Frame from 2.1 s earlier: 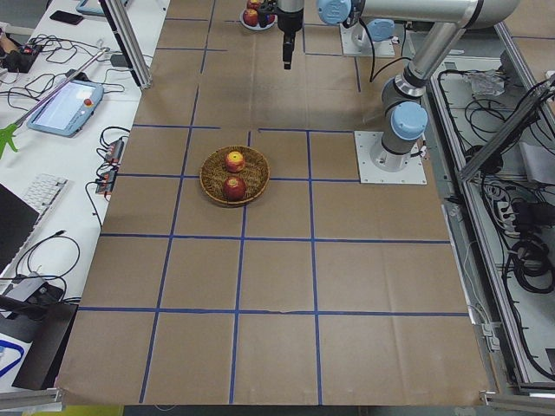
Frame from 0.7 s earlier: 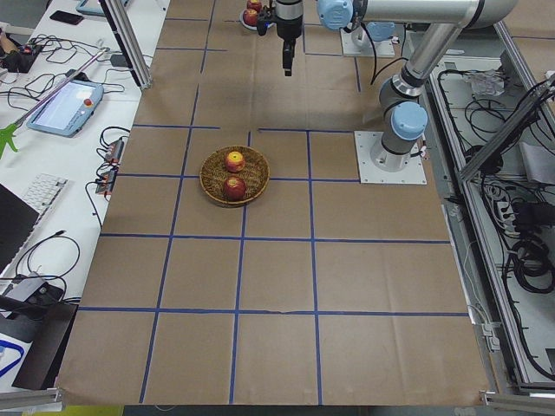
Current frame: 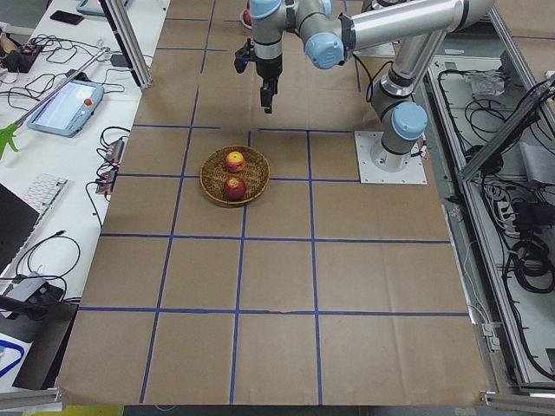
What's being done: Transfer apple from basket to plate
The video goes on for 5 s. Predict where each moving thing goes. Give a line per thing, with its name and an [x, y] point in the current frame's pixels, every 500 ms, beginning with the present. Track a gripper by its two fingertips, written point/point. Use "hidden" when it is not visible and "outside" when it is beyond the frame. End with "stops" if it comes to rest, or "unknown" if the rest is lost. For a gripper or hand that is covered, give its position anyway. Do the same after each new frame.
red and yellow apple: [235, 161] [235, 161] [235, 161] [235, 161] [234, 161] [234, 161] [234, 156] [240, 121] [247, 87] [250, 79] [251, 77]
robot's left gripper: [261, 121]/[267, 103] [242, 151]/[247, 133] [240, 164]/[243, 146] [235, 170]/[237, 151] [232, 172]/[235, 154] [234, 171]/[236, 156] [232, 161]/[233, 150] [235, 127]/[235, 117] [246, 90]/[244, 81] [252, 80]/[250, 72] [252, 83]/[251, 75]

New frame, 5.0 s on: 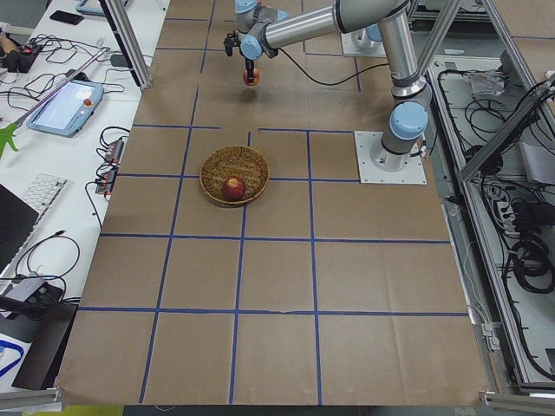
robot's left gripper: [252, 83]/[251, 75] [252, 85]/[251, 77] [250, 81]/[250, 69] [253, 63]/[253, 49] [267, 49]/[269, 34] [276, 49]/[280, 33] [277, 58]/[282, 41] stops
robot's right gripper: outside outside outside outside outside [264, 12]/[267, 0] [256, 44]/[259, 31] [251, 71]/[254, 58] [250, 83]/[253, 69] [252, 88]/[254, 75] [251, 86]/[252, 77]

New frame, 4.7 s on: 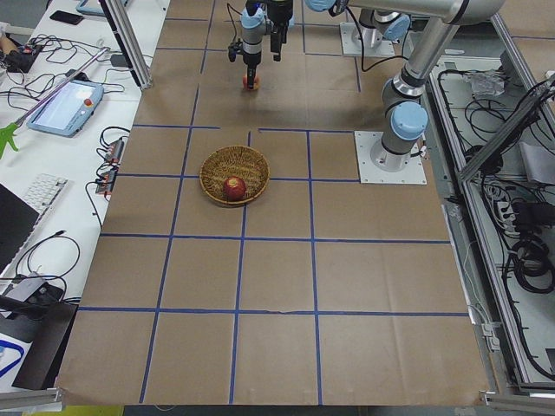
red and yellow apple: [251, 81] [246, 73] [245, 47] hidden hidden hidden hidden hidden hidden hidden hidden
robot's right gripper: [252, 89]/[254, 76] [248, 81]/[250, 73] [246, 46]/[248, 38] [252, 8]/[253, 1] outside outside [259, 3]/outside [259, 5]/outside outside outside outside

